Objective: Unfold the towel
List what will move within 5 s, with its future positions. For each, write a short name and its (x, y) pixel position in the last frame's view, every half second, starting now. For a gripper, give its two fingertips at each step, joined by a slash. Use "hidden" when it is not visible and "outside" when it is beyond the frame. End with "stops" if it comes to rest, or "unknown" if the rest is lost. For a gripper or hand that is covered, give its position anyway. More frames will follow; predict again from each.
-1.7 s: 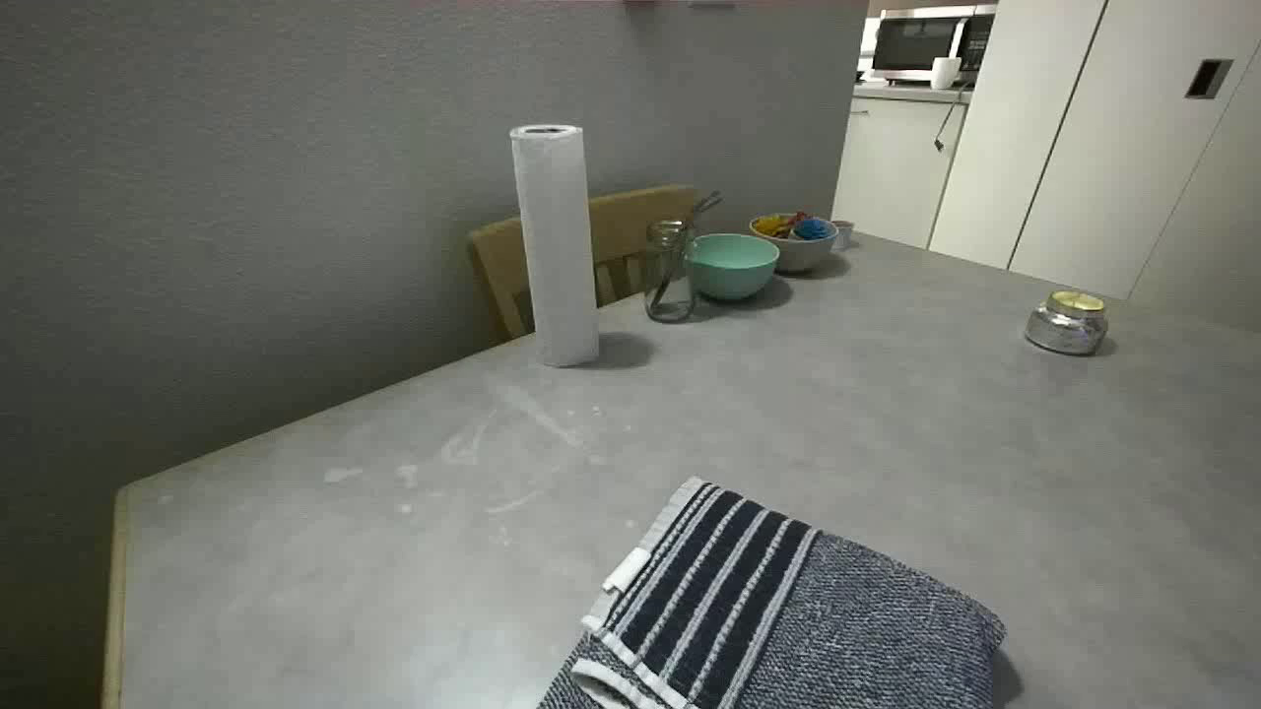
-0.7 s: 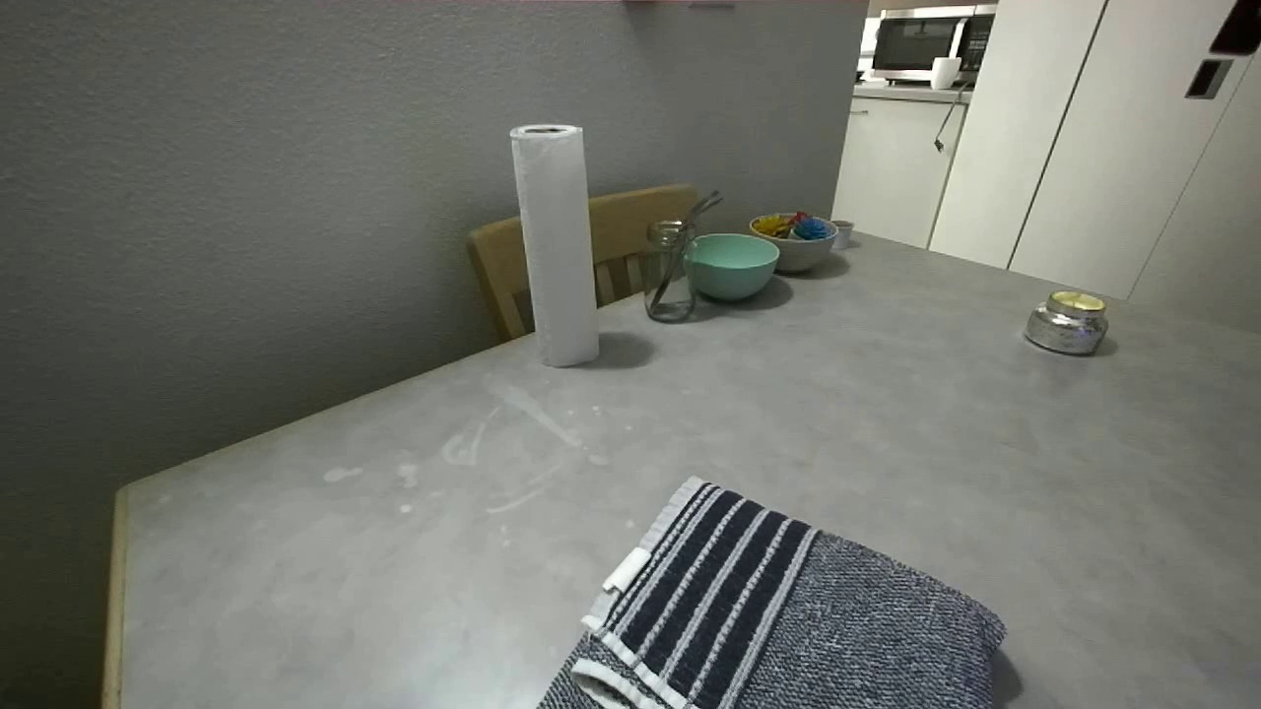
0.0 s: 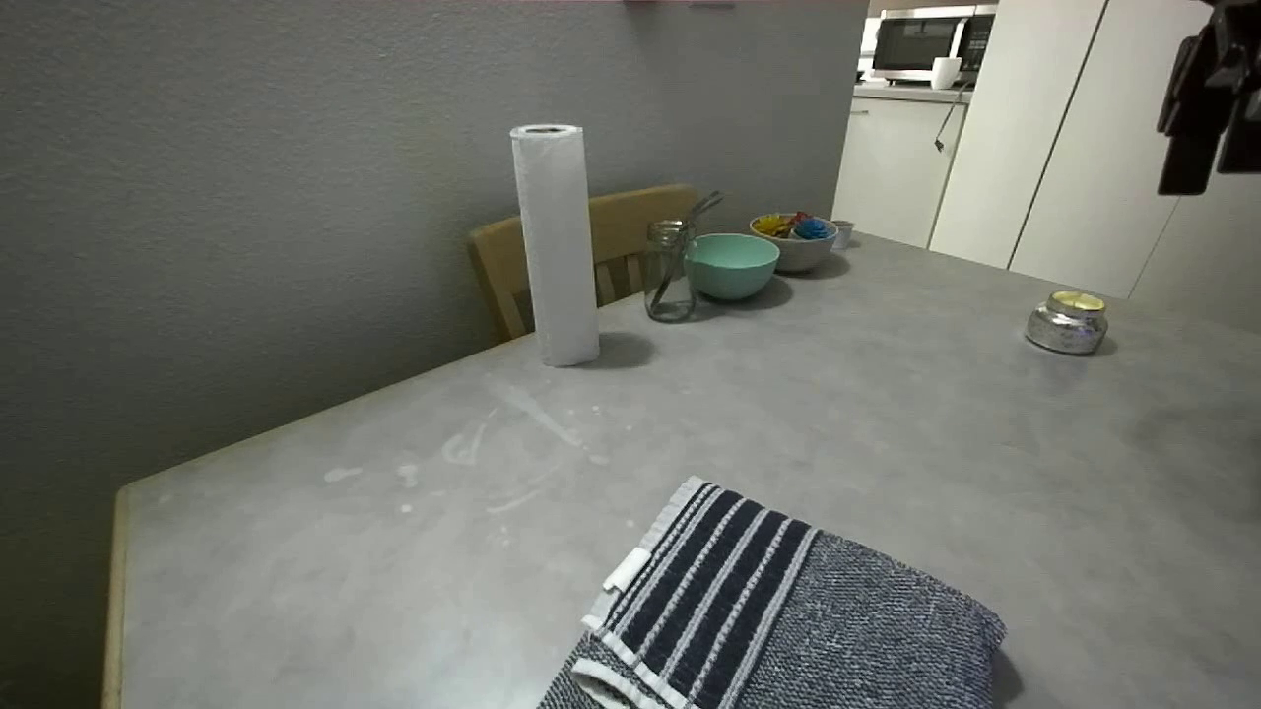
gripper: (1177, 192)/(1242, 173) (1147, 275)/(1245, 284) (1106, 367)/(1220, 406) (1088, 421)/(1183, 492) (1010, 585)/outside (979, 602)/outside (902, 627)/outside (903, 634)/outside (869, 606)/outside (818, 583)/outside (808, 642)/outside

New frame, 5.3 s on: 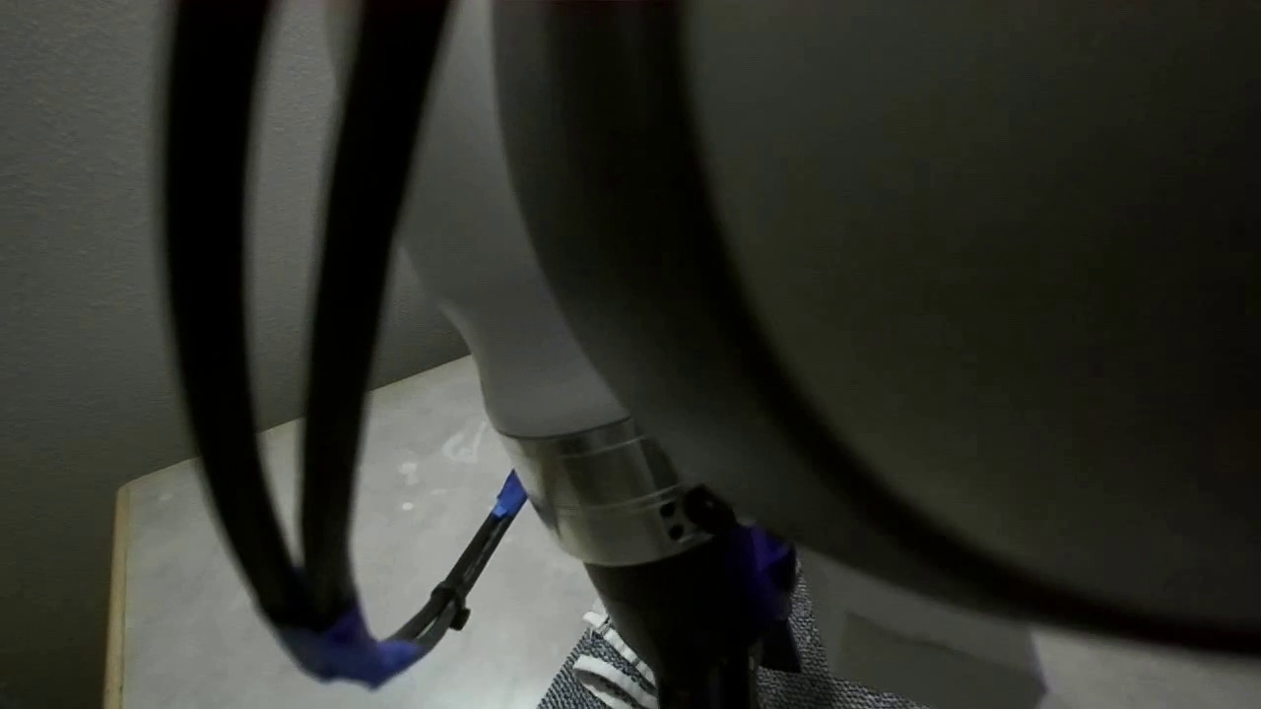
dark blue striped towel: (776, 662) (776, 662) (776, 662) (776, 662) (776, 662) (781, 661) (794, 660) (843, 647) (871, 630) stops
gripper: (775, 671)/outside (705, 557)/(660, 701) (694, 599)/outside (686, 607)/outside (670, 600)/outside (683, 606)/outside (696, 593)/outside (735, 528)/(670, 621) (767, 523)/(697, 612) (792, 533)/(706, 618) (832, 556)/(744, 637)

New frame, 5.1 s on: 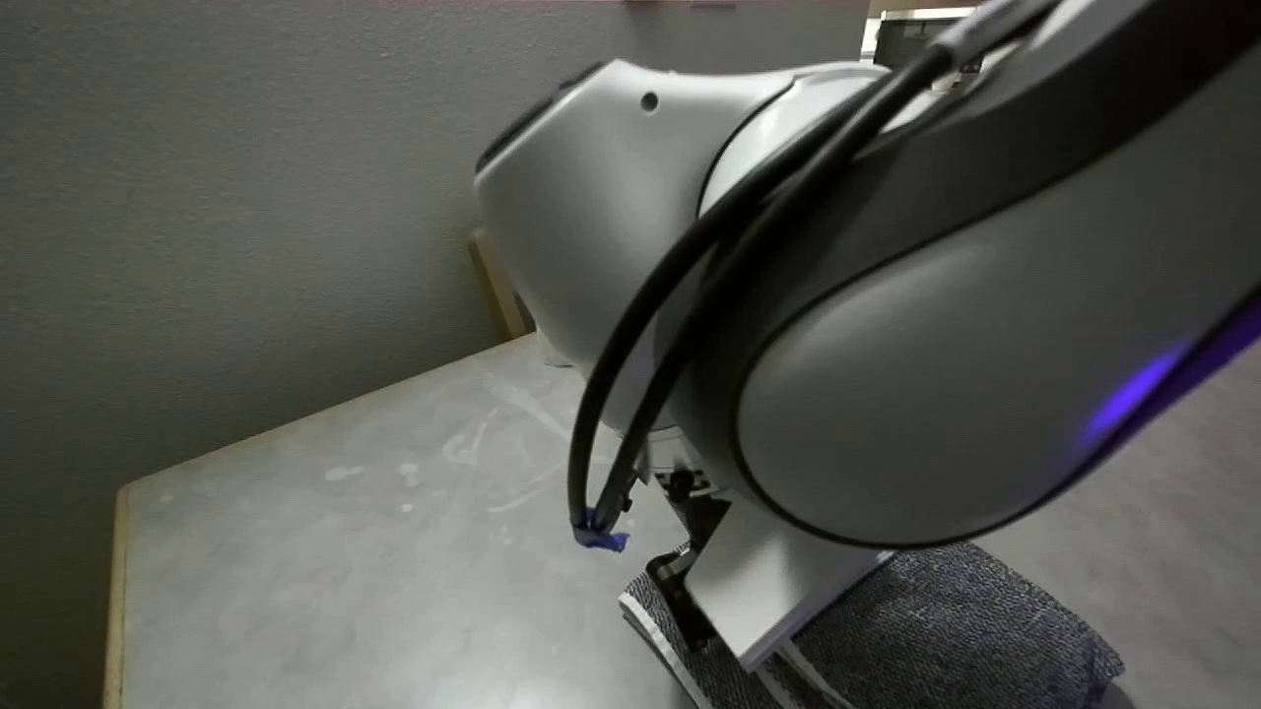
gripper: (833, 557)/(745, 638) (823, 557)/(734, 644) (827, 584)/(737, 680) (849, 612)/outside (854, 608)/outside (841, 580)/(766, 688) (841, 548)/(777, 651) (815, 525)/(747, 614) (769, 510)/(688, 579) (754, 494)/(663, 546) (774, 514)/(678, 563)

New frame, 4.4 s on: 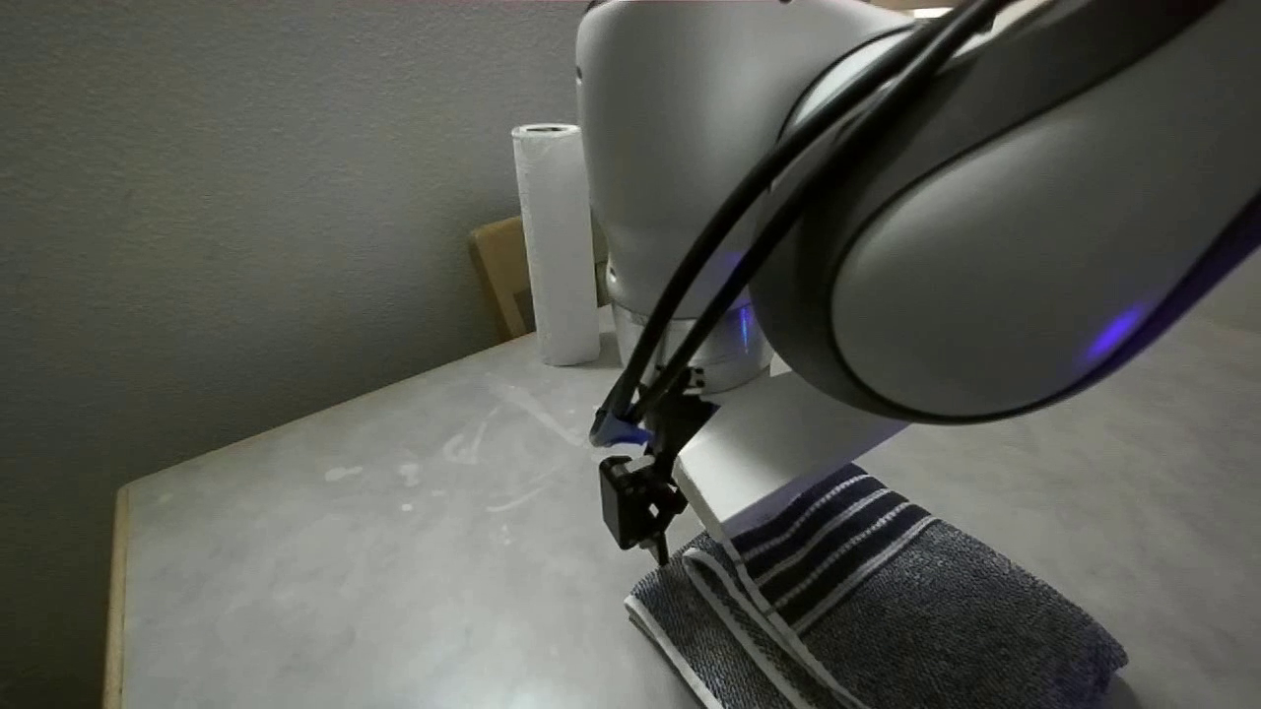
dark blue striped towel: (877, 624) (877, 624) (877, 624) (878, 624) (880, 623) (870, 626) (854, 628) (831, 627) (820, 626) (861, 583) (883, 564)
gripper: (751, 497)/(661, 553) (771, 506)/(676, 555) (794, 527)/(695, 580) (810, 520)/(714, 577) (802, 528)/(727, 575) (779, 557)/(754, 573) (722, 585)/(719, 589) (715, 571)/(714, 575) (749, 547)/(750, 551) (876, 431)/(879, 434) (907, 377)/(910, 380)

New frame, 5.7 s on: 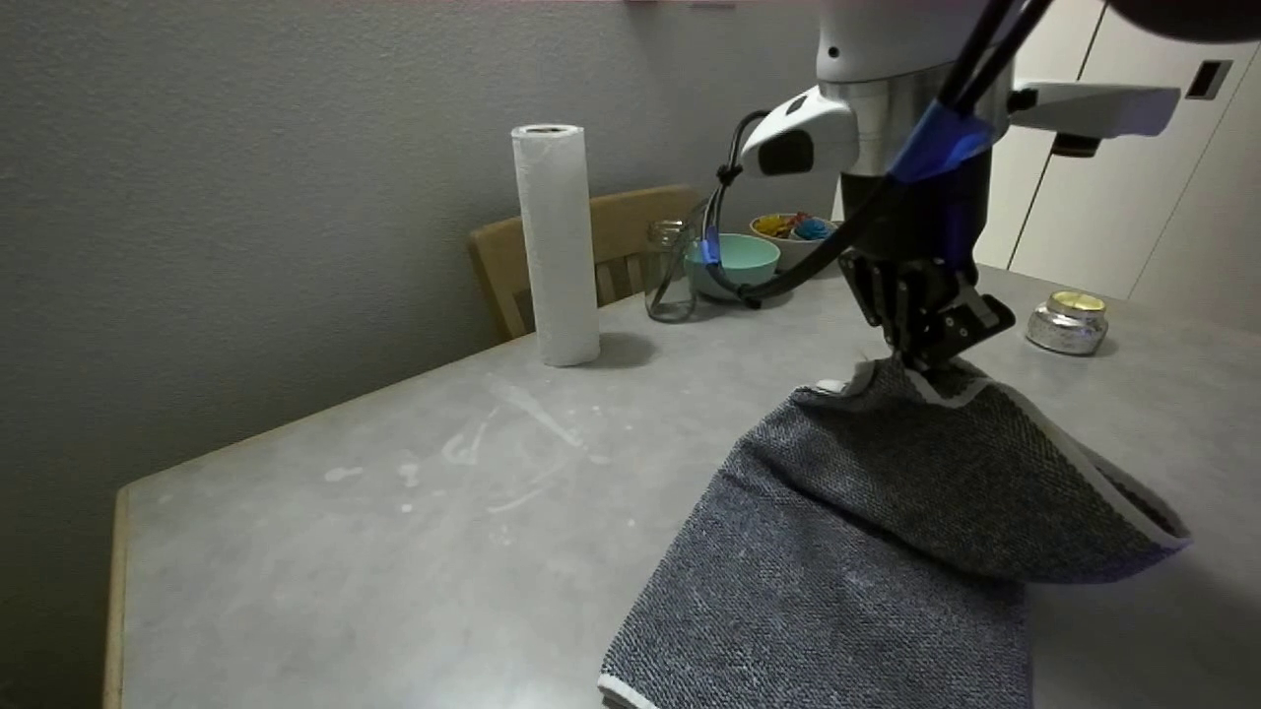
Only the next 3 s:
dark blue striped towel: (887, 561) (890, 550) (899, 518) (890, 531) stops
gripper: (908, 378)/(911, 380) (907, 362)/(910, 365) (916, 322)/(920, 324) (909, 307)/(926, 317) (907, 254)/(959, 289) (899, 211)/(955, 268) (927, 119)/(974, 181)

